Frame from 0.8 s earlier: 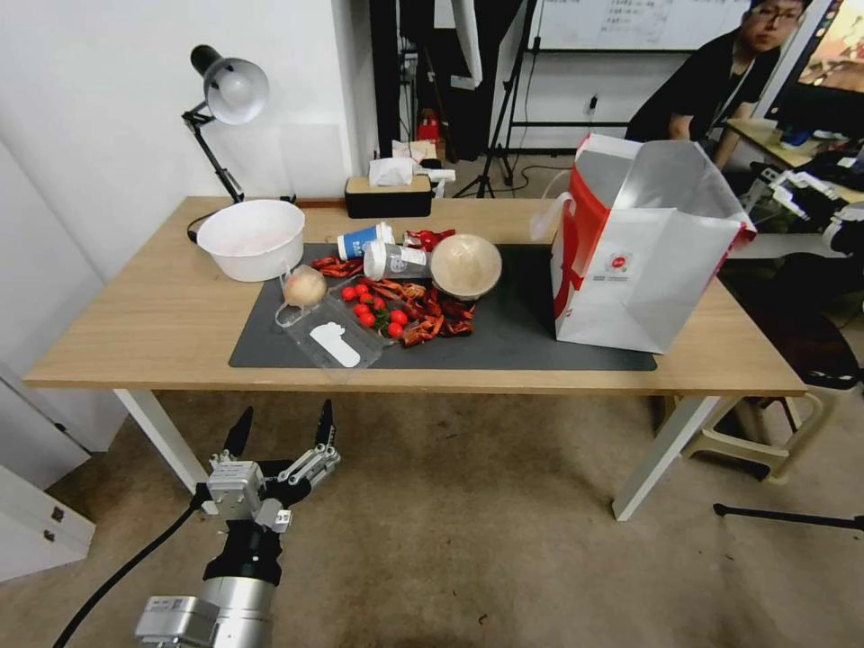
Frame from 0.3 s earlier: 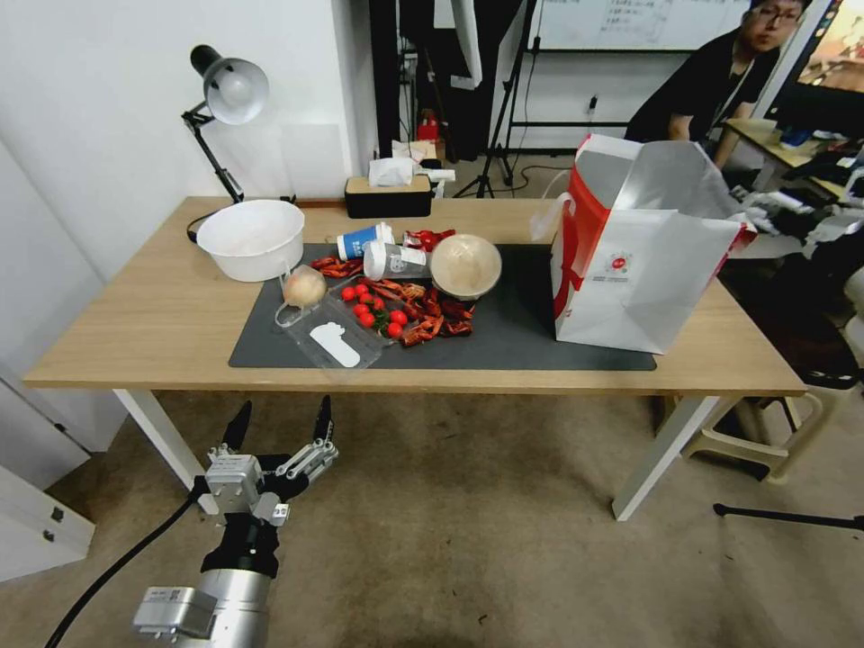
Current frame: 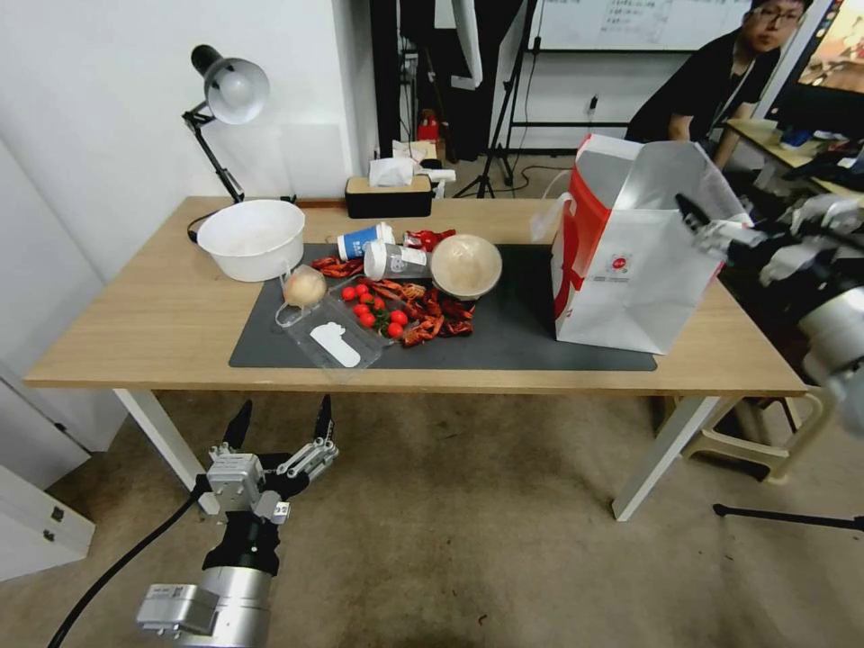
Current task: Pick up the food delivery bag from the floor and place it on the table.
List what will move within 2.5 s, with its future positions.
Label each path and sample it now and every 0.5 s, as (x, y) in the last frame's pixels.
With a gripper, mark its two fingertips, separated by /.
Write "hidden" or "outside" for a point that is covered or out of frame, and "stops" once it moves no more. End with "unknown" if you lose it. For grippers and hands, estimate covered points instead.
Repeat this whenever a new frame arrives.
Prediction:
robot's left gripper: (255, 402)/(330, 397) (257, 401)/(331, 396) (279, 402)/(350, 404) (275, 403)/(345, 405) (274, 406)/(344, 409) (273, 411)/(343, 413)
robot's right gripper: (769, 182)/(708, 182) (707, 247)/(642, 268) (663, 374)/(603, 380) (655, 397)/(597, 397) stops

